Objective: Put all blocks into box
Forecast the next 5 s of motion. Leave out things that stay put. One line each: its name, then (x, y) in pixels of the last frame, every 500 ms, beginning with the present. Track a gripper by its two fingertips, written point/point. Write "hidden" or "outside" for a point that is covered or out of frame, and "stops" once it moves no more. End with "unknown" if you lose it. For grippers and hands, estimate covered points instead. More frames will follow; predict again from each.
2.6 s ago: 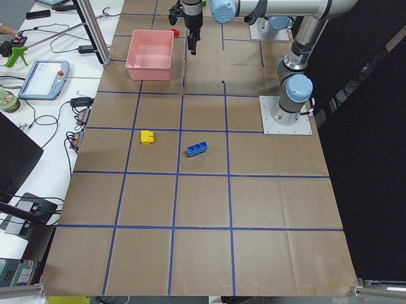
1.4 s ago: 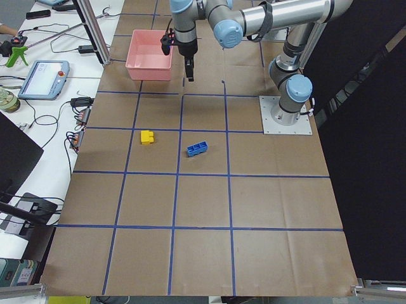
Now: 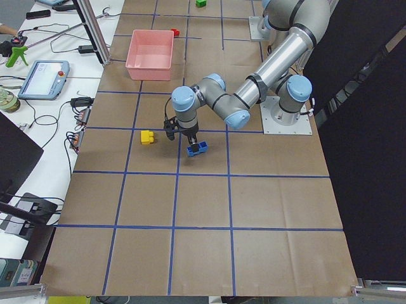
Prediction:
blue block: (197, 149) (197, 149) (192, 140) (174, 107) (156, 74) (149, 54) (152, 56) (155, 61) stops
robot's left gripper: (194, 156)/(190, 141) (195, 157)/(192, 145) (191, 152)/(190, 146) (161, 116)/(162, 110) (147, 68)/(150, 64) (144, 50)/(147, 46) (143, 51)/(150, 42) (143, 70)/(148, 58) (149, 109)/(156, 95) (145, 129)/(159, 119) (140, 133)/(157, 129)
robot's right gripper: outside outside outside outside outside outside (206, 2)/outside (207, 3)/outside (206, 4)/(200, 2) (204, 1)/outside outside

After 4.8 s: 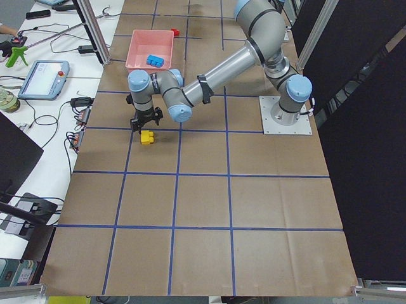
yellow block: (147, 137) (147, 137) (147, 137) (147, 137) (148, 136) (148, 136) (148, 101) (147, 65) hidden hidden hidden
green block: hidden hidden (174, 3) (166, 30) (165, 43) (166, 54) stops
robot's left gripper: (140, 133)/(157, 127) (142, 135)/(160, 132) (140, 136)/(157, 133) (139, 137)/(156, 135) (144, 141)/(155, 139) (144, 137)/(155, 133) (144, 108)/(155, 104) (143, 69)/(153, 67) (150, 57)/(159, 54) (151, 55)/(160, 51) (154, 48)/(167, 41)
robot's right gripper: outside outside (178, 3)/outside (169, 32)/(165, 27) (164, 42)/(160, 35) (162, 32)/(157, 24) (165, 12)/(161, 5) (176, 17)/(174, 11) (176, 28)/(176, 22) (176, 35)/(176, 28) (176, 36)/(176, 32)

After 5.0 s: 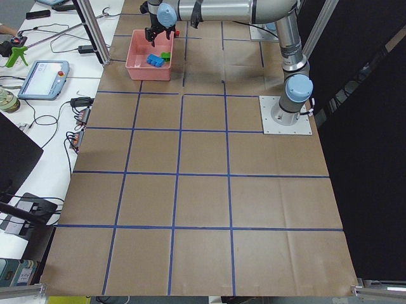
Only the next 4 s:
red block: (175, 32) hidden hidden (166, 30) (163, 37) (158, 48) (155, 54) stops
robot's left gripper: (154, 48)/(167, 41) (162, 45)/(176, 36) (180, 55)/(190, 43) (189, 54)/(191, 41) stops
robot's right gripper: (176, 36)/(176, 32) (175, 31)/(175, 29) (171, 16)/(170, 13) (168, 23)/(168, 20) (162, 45)/(162, 42) (156, 48)/(158, 41) (164, 23)/(167, 15) outside outside

